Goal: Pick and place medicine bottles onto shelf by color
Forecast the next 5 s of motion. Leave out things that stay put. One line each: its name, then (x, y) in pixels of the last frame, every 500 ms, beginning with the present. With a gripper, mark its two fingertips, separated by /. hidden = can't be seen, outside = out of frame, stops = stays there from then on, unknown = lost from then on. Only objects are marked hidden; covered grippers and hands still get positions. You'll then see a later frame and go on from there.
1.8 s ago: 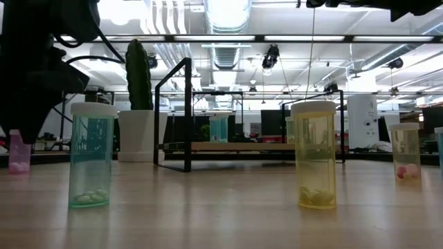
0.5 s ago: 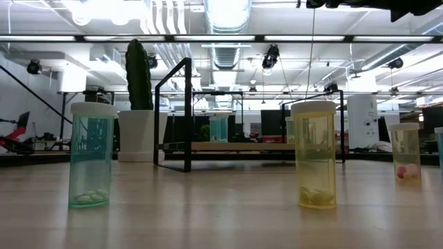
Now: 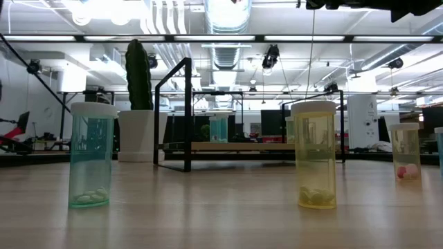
pink pill bottle: (233, 1) (235, 75) (234, 95) (233, 96) (226, 99) (220, 106) (219, 116) (212, 124) stops
robot's left gripper: outside (226, 69)/(233, 63) (226, 88)/(233, 84) (225, 88)/(232, 84) (223, 90)/(230, 86) (213, 94)/(219, 91) (213, 107)/(218, 106) (206, 115)/(212, 114) (207, 114)/(212, 112) (205, 115)/(214, 112) (215, 77)/(222, 69)

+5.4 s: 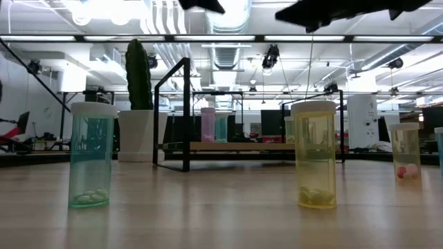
robot's left gripper: (223, 8)/outside outside outside outside outside outside outside outside outside outside outside
robot's right gripper: (274, 19)/(273, 20) (232, 70)/(232, 70) (221, 97)/(221, 98) (225, 105)/(227, 110) (221, 118)/(224, 120) (221, 120)/(223, 122) (226, 120)/(228, 122) (229, 122)/(230, 123) (228, 117)/(230, 120) (256, 63)/(258, 73) (363, 46)/(358, 63)

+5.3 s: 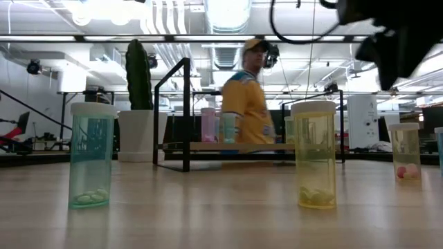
yellow bottle with pink pills: (406, 152) (406, 152) (405, 152) (405, 152) (350, 107) (283, 92) (267, 116) (264, 122) (267, 128) stops
robot's right gripper: (410, 76)/(392, 89) (423, 107)/(401, 119) (418, 127)/(398, 133) (414, 127)/(401, 132) (354, 85)/(348, 91) (271, 71)/(271, 75) (265, 108)/(266, 111) (261, 110)/(262, 113) (265, 118)/(266, 120) (264, 114)/(267, 118) (261, 51)/(261, 60)

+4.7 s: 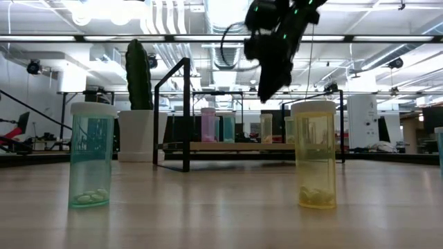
yellow bottle with pale pills: (315, 154) (315, 154) (315, 154) (315, 154) (315, 154) (315, 154) (307, 130) (266, 36) (246, 53) (246, 102) (251, 120)
robot's right gripper: (261, 95)/(263, 100) (276, 25)/(272, 38) outside (372, 51)/(323, 75) (351, 98)/(299, 111) (331, 101)/(303, 110) (323, 97)/(304, 105) outside/(263, 7) (245, 40)/(248, 45) (243, 91)/(246, 93) (249, 108)/(252, 109)

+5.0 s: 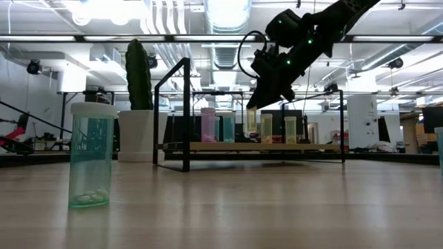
yellow bottle with pale pills: (251, 120) (251, 124) (251, 128) stops
robot's right gripper: (249, 108)/(252, 109) (248, 113)/(251, 114) (248, 116)/(251, 117) (248, 117)/(251, 118) (250, 120)/(254, 121) (250, 119)/(254, 121) (249, 116)/(255, 119) (244, 64)/(249, 72) (297, 23)/(304, 41) (409, 63)/(428, 71) outside

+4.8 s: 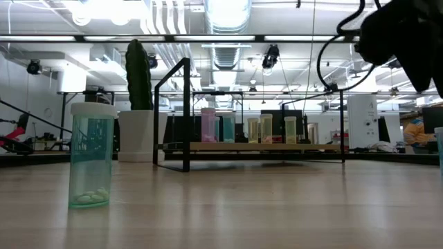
blue pill bottle: (442, 152) (442, 152) (442, 152) (442, 152) (442, 152) (409, 132) (359, 106) (285, 90) (270, 103) (256, 116) (246, 126)
robot's right gripper: (430, 88)/outside outside outside outside outside outside (353, 91)/(358, 96) (286, 78)/(276, 80) (259, 99)/(254, 101) (252, 114)/(247, 115) (249, 115)/(244, 116)

